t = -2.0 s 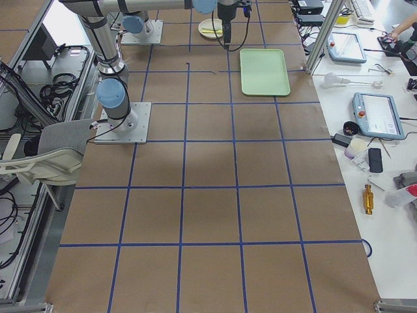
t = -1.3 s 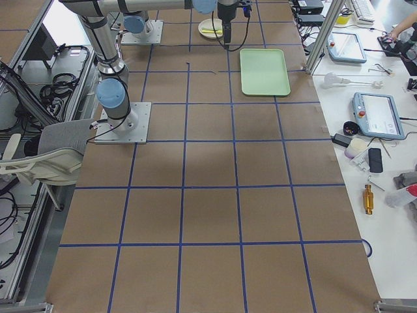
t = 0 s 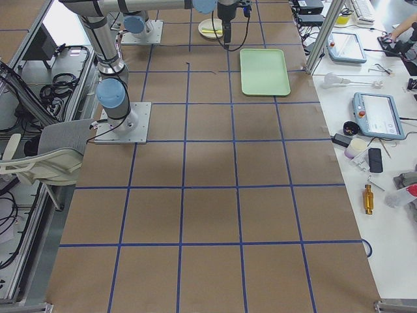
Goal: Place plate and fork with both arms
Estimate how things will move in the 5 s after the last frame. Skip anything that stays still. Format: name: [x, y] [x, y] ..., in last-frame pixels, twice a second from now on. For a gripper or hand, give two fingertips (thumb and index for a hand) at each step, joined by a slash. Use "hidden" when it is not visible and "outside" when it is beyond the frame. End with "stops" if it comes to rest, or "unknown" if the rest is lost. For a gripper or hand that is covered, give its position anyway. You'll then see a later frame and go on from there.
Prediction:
white round plate: [212, 29] [212, 29] [212, 29] [212, 29] [212, 29] [212, 29] [212, 29] [212, 29] [217, 27] [227, 23] [238, 25]
yellow plastic fork: [211, 32] [211, 32] [211, 32] [211, 32] [211, 32] [211, 32] [211, 32] [211, 32] [217, 30] [226, 27] [237, 29]
pale green spoon: [211, 29] [211, 29] [211, 29] [211, 29] [211, 29] [211, 29] [211, 29] [211, 29] [216, 27] [226, 24] [236, 25]
robot's left gripper: outside outside outside outside [213, 2]/[214, 6] [211, 14]/[212, 17] [210, 20]/[211, 22] [210, 23]/[210, 24] [213, 20]/[213, 21] [219, 17]/[219, 17] [238, 12]/[238, 12]
robot's right gripper: [225, 37]/[226, 48] [225, 37]/[226, 49] [225, 37]/[226, 49] [225, 37]/[226, 49] [227, 37]/[228, 49] [226, 36]/[227, 47] [225, 35]/[226, 47] [228, 37]/[228, 50] [228, 38]/[228, 50] [232, 31]/[232, 43] [235, 34]/[235, 46]

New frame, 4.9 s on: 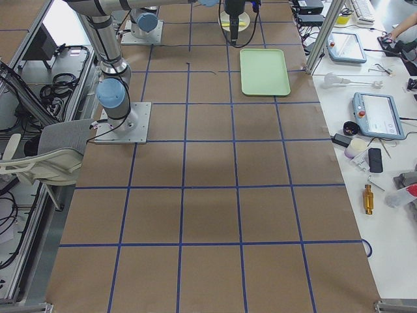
white round plate: [235, 21] [247, 34] [260, 47] [266, 59] [265, 67] stops
yellow plastic fork: [233, 25] [246, 38] [259, 51] [265, 63] [263, 71] stops
pale green spoon: [233, 22] [245, 34] [257, 47] [264, 59] [263, 67] stops
robot's left gripper: [231, 13]/[231, 13] [252, 18]/[252, 18] [261, 39]/[261, 39] [261, 51]/[261, 51] [259, 55]/[259, 55] [258, 46]/[261, 49] [253, 12]/[256, 18] outside outside outside outside
robot's right gripper: [233, 33]/[234, 45] [238, 35]/[239, 47] [241, 37]/[241, 50] [240, 37]/[240, 50] [236, 38]/[236, 51] [237, 43]/[238, 55] [252, 50]/[254, 62] [258, 58]/[260, 67] [260, 62]/[262, 71] [258, 68]/[260, 76] [258, 70]/[259, 77]

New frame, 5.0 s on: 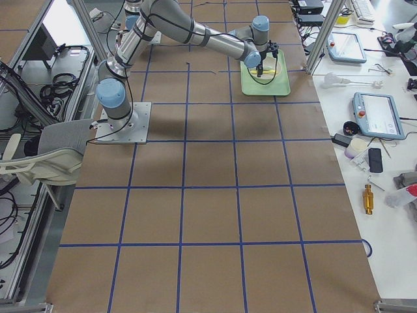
yellow plastic fork: [263, 72] [263, 72] [263, 72] [263, 72] [265, 72] [267, 71] [271, 71] [267, 77] [264, 83] [263, 85] [263, 88]
robot's right gripper: [258, 70]/[259, 77] [258, 70]/[259, 77] [257, 71]/[258, 77] [257, 71]/[258, 77] [257, 73]/[257, 75] [257, 72]/[258, 74] [262, 70]/[263, 71] [258, 80]/[258, 81] [254, 83]/[255, 85] [253, 74]/[254, 82] [243, 58]/[245, 68]

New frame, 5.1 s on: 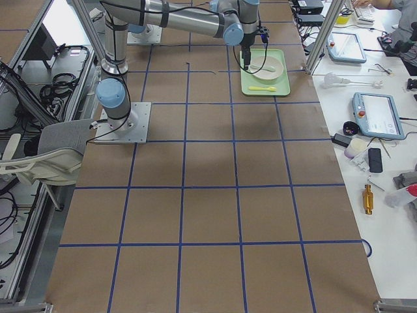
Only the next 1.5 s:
human hand: [360, 7]/[354, 5] [372, 14]/[367, 13] [385, 22]/[380, 21] [395, 29]/[391, 28]
robot's right gripper: [239, 52]/[242, 63] [227, 35]/[231, 46] [229, 29]/[231, 41] [232, 29]/[232, 42]

